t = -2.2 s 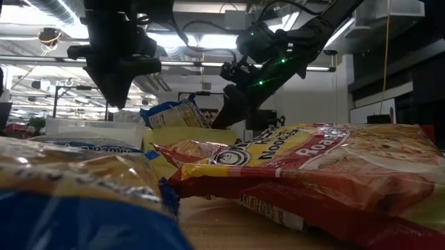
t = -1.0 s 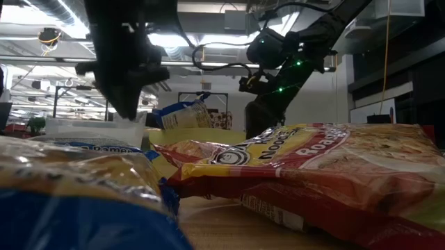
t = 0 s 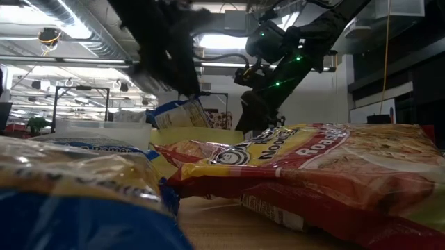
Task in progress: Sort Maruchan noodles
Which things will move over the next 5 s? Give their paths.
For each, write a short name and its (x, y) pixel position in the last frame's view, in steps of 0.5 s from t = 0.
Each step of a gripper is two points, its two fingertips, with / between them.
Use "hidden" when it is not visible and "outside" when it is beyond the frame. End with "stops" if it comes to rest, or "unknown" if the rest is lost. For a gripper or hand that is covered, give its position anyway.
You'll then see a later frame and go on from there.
blue ramen packet: (180, 123) (179, 123) (179, 125) (180, 127) (181, 127) (181, 127) (178, 125) (180, 126) (184, 133) (191, 145) (192, 147)
robot's left gripper: (193, 94)/(199, 91) (136, 85)/(138, 85) (142, 112)/(142, 112) (182, 100)/(182, 100) (147, 106)/(147, 106) (164, 111)/(164, 111) (154, 94)/(154, 94) (147, 111)/(147, 111) (184, 99)/(184, 99) (169, 95)/(169, 95) (127, 67)/(130, 64)
robot's right gripper: (234, 132)/(239, 131) (233, 131)/(238, 130) (232, 131)/(237, 130) (232, 131)/(237, 129) (232, 130)/(237, 129) (230, 130)/(236, 129) (230, 142)/(235, 140) (229, 141)/(233, 140) (228, 140)/(232, 139) (227, 139)/(232, 137) (226, 128)/(230, 128)

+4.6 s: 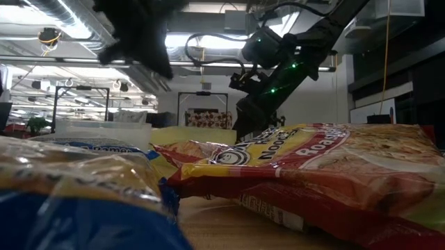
red ramen packet: (207, 161) (207, 161) (207, 161) (207, 161) (208, 161) (211, 162) (219, 159) (234, 135) (227, 86) (176, 40) (113, 87)
red and yellow Maruchan packet: (320, 181) (320, 181) (320, 181) (320, 181) (320, 181) (320, 181) (320, 181) (322, 180) (322, 182) (318, 190) (318, 190)
robot's left gripper: (172, 78)/(172, 78) (118, 71)/(121, 69) (77, 55)/(75, 50) (92, 79)/(86, 73) (184, 87)/(178, 82) (177, 154)/(170, 160) (186, 160)/(188, 163) (211, 131)/(211, 131) (229, 21)/(229, 21) (157, 6)/(157, 6) (103, 51)/(103, 51)
robot's right gripper: (228, 137)/(233, 134) (226, 128)/(230, 127) (231, 110)/(234, 109) (238, 105)/(233, 105) (248, 113)/(241, 112) (250, 114)/(243, 114) (249, 113)/(243, 113) (254, 113)/(249, 112) (259, 85)/(256, 85) stops

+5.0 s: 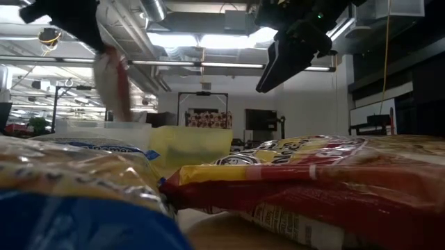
red ramen packet: (113, 87) (104, 101) (115, 110) (118, 126) (113, 147) stops
red and yellow Maruchan packet: (318, 190) (318, 190) (318, 190) (318, 190) (318, 190) (315, 192) (312, 195) (309, 197) stops
robot's left gripper: (103, 51)/(103, 51) (100, 66)/(100, 66) (108, 81)/(109, 81) (96, 93)/(105, 95) (114, 73)/(121, 69) (188, 20)/(194, 7) (194, 23)/(200, 10) (203, 29)/(210, 16) (208, 31)/(214, 20) (222, 20)/(228, 6) (223, 14)/outside
robot's right gripper: (262, 87)/(259, 87) (261, 86)/(258, 86) (261, 86)/(258, 87) (263, 83)/(259, 87) (269, 79)/(260, 86) (400, 151)/(374, 156) (434, 151)/(397, 150) (280, 123)/(277, 120) (405, 114)/(383, 118) (378, 140)/(364, 143) (334, 109)/(323, 119)

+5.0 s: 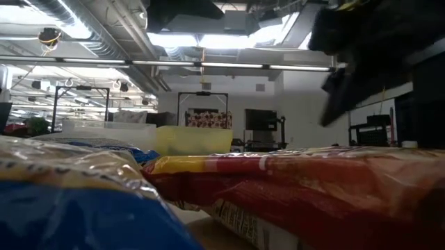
red and yellow Maruchan packet: (309, 197) (309, 197) (294, 197) stops
blue and yellow ramen packet: (81, 197) (81, 197) (67, 197) stops
robot's left gripper: (223, 14)/outside (226, 8)/outside (222, 4)/outside (224, 61)/(231, 47) (228, 105)/(238, 95) (211, 126)/(222, 119) (212, 129)/(225, 120) (224, 158)/(242, 145) (223, 158)/(242, 145) (239, 169)/(258, 154) (249, 161)/(257, 153)
robot's right gripper: (334, 109)/(323, 119) (419, 135)/(389, 142) (318, 150)/(310, 150) (301, 122)/(296, 125) (301, 151)/(298, 148) (310, 168)/(307, 163) (322, 171)/(317, 164) (328, 174)/(322, 166) (331, 175)/(323, 164) stops

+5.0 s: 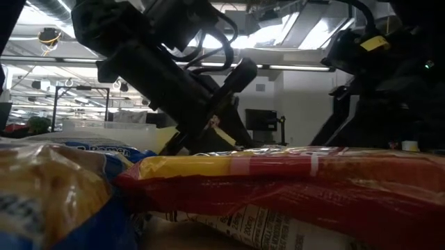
clear plastic bin: (109, 144) (109, 144) (109, 144) (109, 144) (110, 144) (111, 144) (113, 144) (122, 144) (126, 144) stops
red ramen packet: (113, 147) (113, 147) (113, 147) (113, 147) (114, 148) (114, 148) (116, 148) (125, 150) stops
red ramen packet: (273, 161) (274, 115) (275, 70) (265, 39) (214, 66) (163, 93) (123, 116) (126, 124) (127, 129) (127, 134) (127, 136)
robot's left gripper: (249, 161)/(257, 153) (276, 122)/(277, 121) (295, 52)/(295, 52) outside outside (129, 44)/(129, 44) (114, 86)/(114, 86) (105, 100)/(108, 93) (95, 98)/(99, 89) (94, 32)/(93, 15) (70, 53)/(54, 27)
robot's right gripper: (329, 173)/(321, 162) (344, 121)/(334, 118) (346, 98)/(338, 98) (342, 97)/(336, 96) (339, 94)/(333, 94) (337, 91)/(331, 92) (335, 89)/(330, 90) (342, 92)/(334, 94) (343, 92)/(335, 94) (334, 70)/(321, 74) (327, 89)/(310, 89)

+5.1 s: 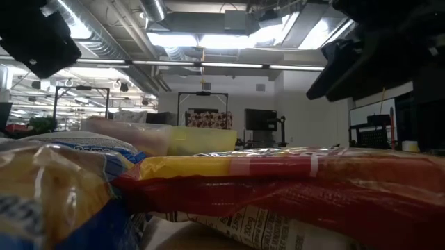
blue and yellow ramen packet: (76, 156) (76, 156) (80, 156) (82, 155) (97, 134) (140, 85) (178, 50) (191, 71) (202, 96) (206, 121) (203, 131)
robot's left gripper: (70, 61)/(52, 38) (7, 125)/outside (4, 155)/outside outside (6, 130)/(6, 130) (104, 24)/(104, 24) (166, 17)/(166, 17) (179, 40)/(179, 40) (192, 75)/(192, 75) (185, 97)/(185, 97) (165, 113)/(162, 117)
robot's right gripper: (327, 93)/(310, 92) (324, 93)/(309, 92) (322, 94)/(308, 93) (322, 94)/(309, 94) (323, 95)/(310, 96) (322, 94)/(309, 95) (319, 94)/(308, 94) (319, 96)/(308, 95) (314, 102)/(307, 101) (316, 104)/(309, 104) (320, 106)/(311, 106)

